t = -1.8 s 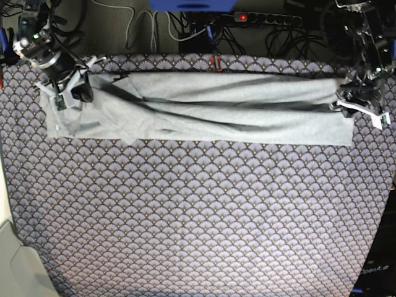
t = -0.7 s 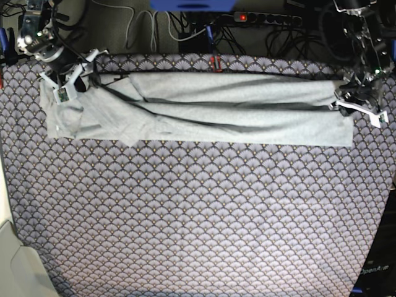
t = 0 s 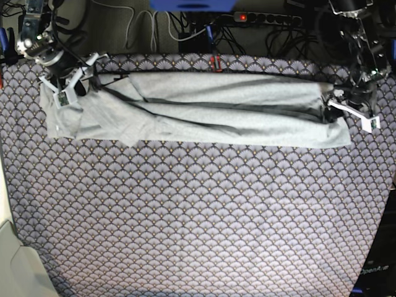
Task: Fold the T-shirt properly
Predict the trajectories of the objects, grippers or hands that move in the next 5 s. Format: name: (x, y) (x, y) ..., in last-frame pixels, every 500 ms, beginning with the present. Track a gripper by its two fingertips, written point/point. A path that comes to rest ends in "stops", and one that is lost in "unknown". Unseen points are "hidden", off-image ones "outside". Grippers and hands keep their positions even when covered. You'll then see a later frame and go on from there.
grey T-shirt with black lettering: (196, 109) (192, 109) (189, 110) (167, 109) (158, 109) stops
robot's left gripper: (346, 114)/(326, 120) (337, 118)/(333, 120) (328, 138)/(326, 138) (235, 140)/(233, 139) (181, 128)/(178, 127) (170, 122)/(164, 120) (200, 128)/(171, 118) (238, 127)/(214, 125) (233, 130)/(218, 129) stops
robot's right gripper: (100, 88)/(87, 93) (99, 88)/(87, 92) (100, 88)/(87, 92) (100, 88)/(87, 92) (100, 89)/(87, 94) (100, 89)/(87, 94) (88, 108)/(75, 113) (53, 124)/(41, 125) (51, 115)/(40, 115) (30, 127)/(17, 128) (42, 118)/(26, 117)

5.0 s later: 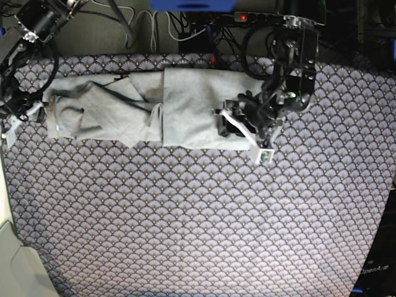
grey T-shirt with black lettering: (155, 109) (155, 109) (155, 109) (155, 109) (155, 109) (156, 109) (157, 108) (164, 108) (174, 108) (187, 108) (196, 108)
robot's left gripper: (233, 133)/(218, 132) (233, 133)/(218, 132) (233, 133)/(218, 131) (233, 133)/(218, 131) (232, 133)/(218, 132) (233, 133)/(218, 132) (234, 145)/(219, 143) (271, 154)/(257, 156) (315, 140)/(302, 144) (319, 131)/(307, 136) (321, 132)/(309, 136)
robot's right gripper: (42, 118)/(26, 117) (50, 115)/(36, 112) (51, 121)/(36, 119) (54, 117)/(40, 114) (62, 119)/(48, 117) (64, 118)/(57, 117) (60, 110)/(57, 110) (60, 115)/(57, 115) (104, 113)/(101, 114) (147, 120)/(144, 121) (186, 117)/(183, 119)

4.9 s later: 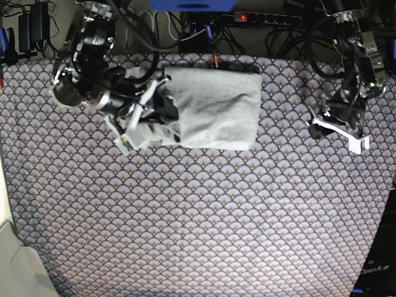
grey T-shirt with black lettering: (195, 108) (202, 109) (204, 109) stops
robot's left gripper: (322, 132)/(310, 136) (320, 132)/(308, 137) (320, 128)/(308, 132) (321, 116)/(309, 120) (331, 111)/(319, 114) (337, 105)/(325, 109) (337, 105)/(325, 109) (337, 105)/(325, 109) (337, 105)/(325, 109) (337, 106)/(325, 109) (308, 105)/(305, 106)
robot's right gripper: (175, 116)/(172, 118) (229, 119)/(226, 122) (240, 128)/(234, 132) (245, 151)/(234, 159) (234, 132)/(225, 145) (226, 139)/(216, 150) (225, 130)/(216, 140) (223, 143)/(222, 144) (224, 142)/(223, 144) (231, 148)/(222, 157) (167, 152)/(155, 162)

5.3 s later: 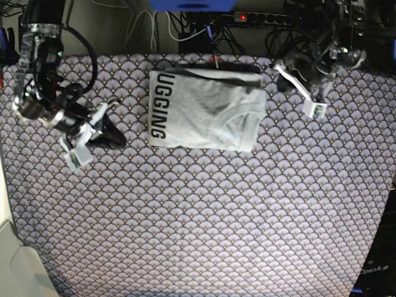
grey T-shirt with black lettering: (205, 110) (205, 110) (202, 113) (200, 123) (193, 136) (188, 142) (189, 141) (189, 140) stops
robot's left gripper: (277, 88)/(277, 88) (246, 77)/(246, 77) (236, 95)/(236, 95) (248, 124)/(248, 124) (226, 154)/(226, 154) (205, 168)/(205, 168) (255, 198)/(255, 198) (333, 140)/(332, 140) (346, 127)/(346, 128) (353, 129)/(353, 129) (355, 122)/(354, 122)
robot's right gripper: (125, 146)/(124, 146) (112, 129)/(111, 129) (111, 122)/(110, 123) (108, 136)/(107, 137) (132, 127)/(131, 128) (160, 99)/(160, 99) (136, 96)/(135, 97) (177, 119)/(176, 120) (184, 101)/(184, 101) (190, 142)/(189, 143) (225, 164)/(215, 179)

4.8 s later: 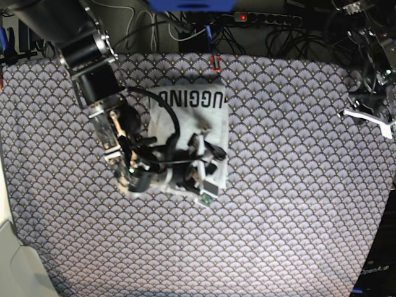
robot's left gripper: (354, 123)/(354, 123) (355, 123)/(354, 123) (354, 127)/(354, 127) (354, 133)/(354, 133) (354, 132)/(354, 133) (354, 132)/(354, 132) (354, 132)/(354, 132) (384, 128)/(384, 128) (384, 104)/(384, 104) (392, 94)/(392, 94) (391, 89)/(390, 89)
robot's right gripper: (220, 153)/(213, 164) (222, 180)/(211, 193) (212, 179)/(202, 191) (204, 181)/(201, 184) (220, 181)/(219, 182) (228, 182)/(226, 184) (224, 178)/(213, 190) (171, 202)/(158, 213) (172, 175)/(171, 176) (183, 163)/(182, 163) (170, 185)/(168, 186)

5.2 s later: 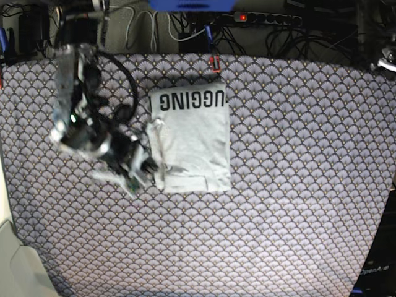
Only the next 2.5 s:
robot's left gripper: (387, 79)/(387, 79) (359, 42)/(359, 42) (309, 1)/(309, 1) (281, 6)/(280, 6) (269, 14)/(269, 14) (287, 20)/(287, 20)
robot's right gripper: (157, 170)/(156, 171) (95, 74)/(94, 75) (95, 21)/(94, 21) (106, 16)/(105, 16) stops

